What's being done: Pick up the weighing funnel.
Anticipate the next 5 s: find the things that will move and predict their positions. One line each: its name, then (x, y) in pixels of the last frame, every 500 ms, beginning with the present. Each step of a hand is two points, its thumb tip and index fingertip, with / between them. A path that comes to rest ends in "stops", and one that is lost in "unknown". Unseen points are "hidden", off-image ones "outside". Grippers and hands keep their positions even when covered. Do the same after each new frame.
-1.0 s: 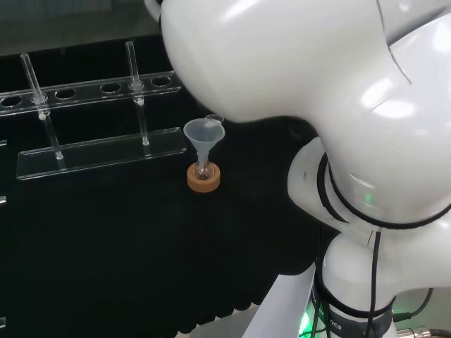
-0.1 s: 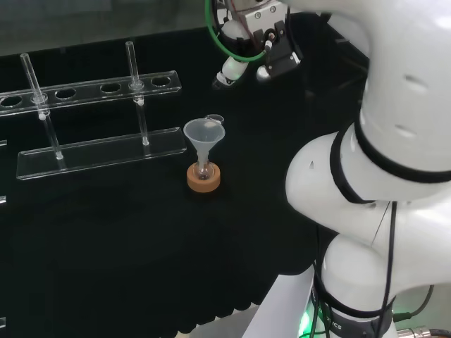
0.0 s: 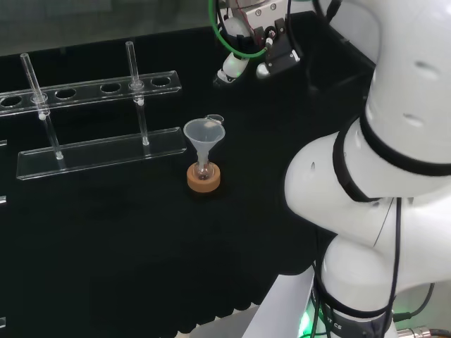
white robot hand: (217, 83)/(261, 75) (214, 69)/(256, 62) (214, 89)/(249, 77) (220, 105)/(251, 94) (220, 113)/(250, 103) (217, 118)/(245, 109) (215, 123)/(241, 115) (213, 126)/(238, 119) (211, 127)/(235, 123) stops

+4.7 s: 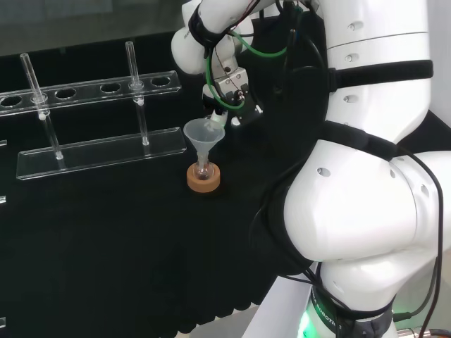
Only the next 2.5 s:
small clear glass weighing funnel: (209, 123) (209, 123) (209, 123) (209, 123) (208, 124) (210, 110)
white robot hand: (211, 130)/(235, 125) (211, 130)/(235, 126) (211, 130)/(235, 126) (211, 130)/(235, 127) (211, 131)/(234, 128) (216, 119)/(240, 116)

